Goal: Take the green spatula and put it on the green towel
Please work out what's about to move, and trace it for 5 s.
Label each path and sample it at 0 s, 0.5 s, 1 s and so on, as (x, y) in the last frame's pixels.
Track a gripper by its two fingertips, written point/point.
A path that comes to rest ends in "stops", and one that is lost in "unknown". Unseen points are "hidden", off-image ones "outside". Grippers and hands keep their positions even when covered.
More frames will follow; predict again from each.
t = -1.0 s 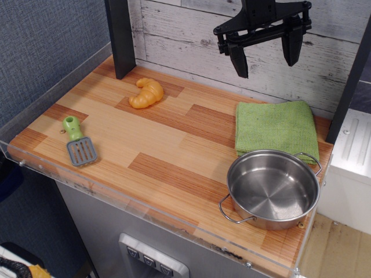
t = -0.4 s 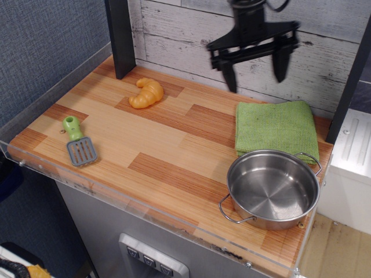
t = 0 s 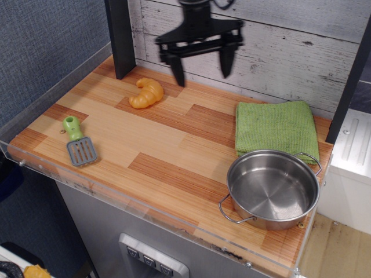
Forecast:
green-handled grey spatula: (79, 142) (79, 142) (79, 142) (77, 143) (73, 143) (79, 139) (93, 133) (118, 101) (168, 85) (228, 81) (262, 98)
black robot gripper: (181, 86)/(226, 78) (128, 109)/(170, 98) (83, 140)/(125, 125) (65, 157)/(103, 139) (57, 163)/(94, 145) (66, 158)/(97, 144) (80, 152)/(110, 140) (105, 119)/(136, 108) (156, 104)/(185, 92) (215, 99)/(245, 89) (248, 116)/(281, 108)

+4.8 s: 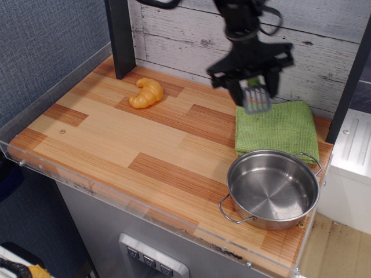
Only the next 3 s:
green-handled grey spatula: (254, 89) (274, 113) (284, 127) (278, 124) (275, 123) (278, 125) (279, 126)
green towel: (277, 130) (277, 130) (274, 129) (268, 127) stops
black robot gripper: (240, 106)/(272, 97) (259, 130)/(293, 124) (267, 143)/(302, 140) (257, 140)/(295, 137) (249, 138)/(293, 136) (252, 120)/(298, 114) (252, 87)/(301, 78)

